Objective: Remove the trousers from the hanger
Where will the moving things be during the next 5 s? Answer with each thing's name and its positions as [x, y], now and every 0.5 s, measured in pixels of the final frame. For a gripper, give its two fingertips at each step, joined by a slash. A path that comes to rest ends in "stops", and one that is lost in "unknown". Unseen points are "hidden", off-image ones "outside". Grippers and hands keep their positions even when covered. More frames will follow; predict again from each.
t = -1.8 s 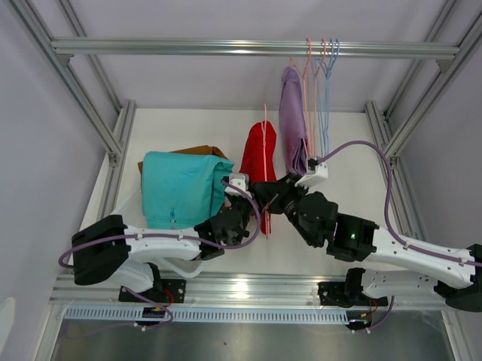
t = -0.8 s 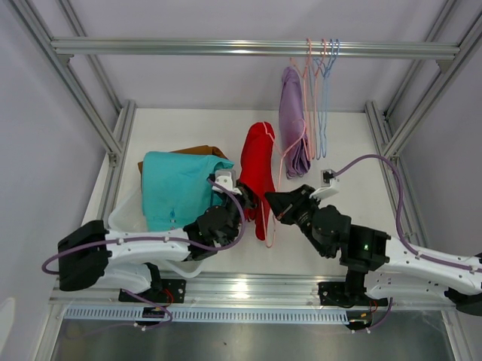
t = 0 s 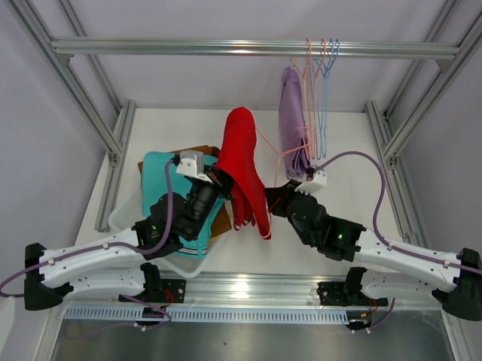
red trousers: [242, 170] [228, 163] [181, 165] [139, 166] [125, 163] [102, 159] [66, 168] [95, 194] [122, 201] [153, 207] [171, 201]
pink wire hanger: [270, 165] [274, 172] [274, 174] [272, 175] [269, 176] [268, 177] [268, 177] [271, 177] [274, 180] [277, 180] [283, 184]
robot's left gripper: [234, 159]/[234, 159] [219, 149]/[219, 149] [144, 155]/[144, 155] [106, 164]/[106, 164] [80, 150]/[80, 150] [68, 150]/[68, 150] [35, 162]/[35, 162] [79, 186]/[79, 186] [111, 190]/[111, 190] [166, 185]/[166, 185] [200, 178]/[200, 178]
robot's right gripper: [266, 189]/[266, 189] [271, 188]/[271, 188] [274, 188]/[274, 188] [273, 189]/[273, 189] [269, 190]/[269, 190] [267, 190]/[267, 190] [268, 190]/[268, 190] [271, 190]/[271, 190] [275, 192]/[275, 192] [277, 191]/[277, 191] [286, 195]/[286, 195]

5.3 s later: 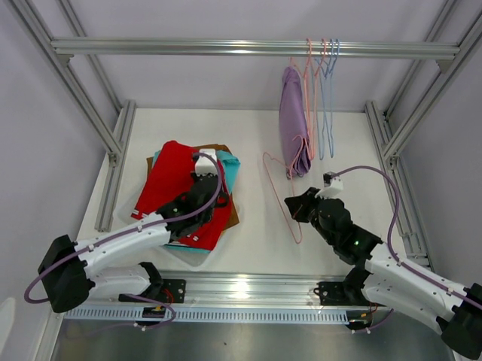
pink wire hanger: [286, 187] [285, 187] [283, 175] [333, 153] [375, 136] [377, 136] [380, 137] [389, 136] [403, 126] [402, 104] [383, 69]
robot's left gripper: [217, 174]/[218, 174] [196, 171]/[225, 173] [166, 134]/[200, 138] [162, 160]/[194, 164] [161, 157]/[194, 160] [161, 157]/[194, 160] [162, 157]/[194, 161] [163, 158]/[196, 162] [165, 158]/[198, 163] stops
robot's right gripper: [287, 199]/[287, 199] [286, 199]/[286, 199] [285, 187]/[285, 187] [298, 171]/[298, 171] [402, 155]/[402, 155] [395, 160]/[395, 160] [390, 153]/[390, 153] [389, 158]/[389, 158] [387, 148]/[387, 148] [397, 102]/[397, 102] [378, 52]/[378, 52]

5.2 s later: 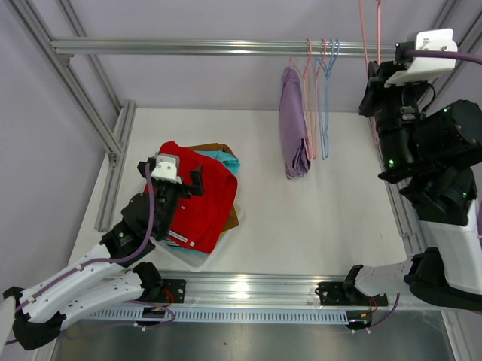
pink wire hanger: [374, 53] [377, 86] [374, 114] [363, 122] [359, 115] [354, 107] [348, 104] [349, 101] [372, 91] [372, 89] [344, 99]
robot's right gripper: [375, 61]/[375, 61] [395, 111]/[395, 111] [395, 142]/[395, 142] [365, 148]/[365, 148] [362, 130]/[362, 130] [357, 116]/[357, 116] [349, 119]/[349, 119] [347, 118]/[347, 118] [370, 102]/[370, 102] [371, 99]/[371, 99] [343, 114]/[343, 114]

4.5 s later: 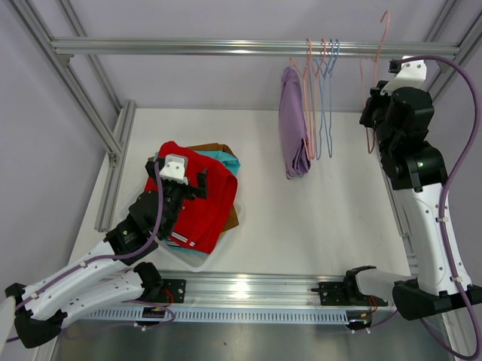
pink wire hanger: [372, 89] [344, 99] [333, 102] [320, 102] [310, 102] [315, 102] [306, 102] [306, 102] stops
pink wire hanger: [315, 102] [315, 102] [313, 102] [307, 102] [300, 102] stops
blue wire hanger: [322, 100] [322, 100] [319, 100] [311, 100] [304, 100] stops
blue wire hanger: [328, 100] [328, 100] [326, 100] [314, 100] [307, 100] stops
robot's right gripper: [370, 99]/[370, 99] [343, 114]/[343, 114] [329, 116]/[329, 116] [315, 116]/[315, 116] [306, 116]/[306, 116] [309, 119]/[328, 117] [307, 103]/[326, 101] [282, 109]/[299, 106] [282, 108]/[300, 106] [285, 114]/[303, 111] [284, 116]/[301, 113]

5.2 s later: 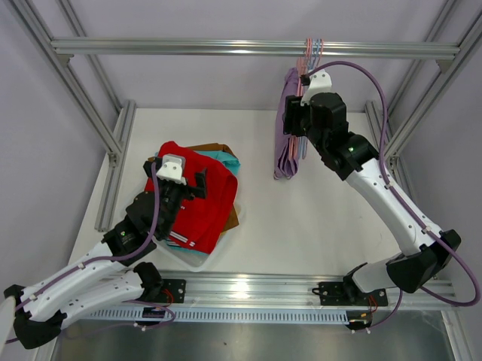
purple trousers: [287, 126] [287, 126] [287, 126] [287, 126] [289, 121] [288, 122] [283, 123] [276, 121] [268, 139] [254, 157] [261, 155]
pink wire hanger: [297, 102] [297, 102] [297, 102] [297, 102] [298, 101] [299, 101] [294, 99] [286, 93] [273, 115] [264, 138] [273, 138]
robot's left gripper: [174, 160]/[205, 167] [174, 160]/[205, 167] [173, 160]/[205, 167] [173, 160]/[204, 167] [173, 160]/[204, 167] [173, 160]/[204, 167] [173, 160]/[205, 167] [173, 160]/[205, 167] [177, 161]/[208, 169] [210, 172]/[238, 187] [237, 178]/[264, 194]
robot's right gripper: [284, 116]/[301, 113] [283, 116]/[300, 113] [281, 117]/[297, 114] [280, 122]/[294, 120] [289, 122]/[299, 121] [295, 115]/[296, 115] [291, 115]/[291, 115] [290, 102]/[290, 102] [273, 129]/[273, 129] [264, 153]/[264, 153] [270, 154]/[270, 154]

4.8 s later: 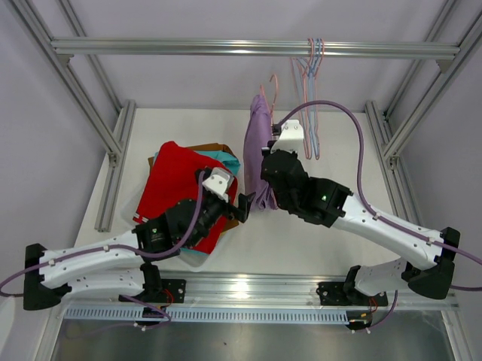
purple trousers: [261, 155] [261, 154] [264, 156] [258, 156] [255, 158] [253, 160] [253, 162] [251, 162] [250, 176] [237, 162] [205, 162]
pink wire hanger: [271, 138] [277, 140] [280, 143] [275, 147] [273, 153] [270, 158] [269, 160] [265, 162] [266, 171] [271, 177] [275, 182]
robot's left gripper: [227, 176]/[255, 192] [247, 179]/[274, 195] [245, 174]/[272, 188] [244, 171]/[272, 183] [237, 169]/[265, 177] [235, 166]/[263, 172] [249, 168]/[257, 169] [251, 169]/[251, 169] [242, 167]/[242, 167] [228, 151]/[228, 151] [185, 146]/[185, 146]
robot's right gripper: [269, 153]/[269, 153] [274, 154]/[274, 154] [276, 157]/[276, 157] [272, 160]/[272, 160] [268, 166]/[268, 166] [265, 172]/[265, 172] [261, 175]/[261, 175] [258, 177]/[258, 177] [262, 188]/[262, 188] [267, 194]/[267, 194] [273, 198]/[273, 198]

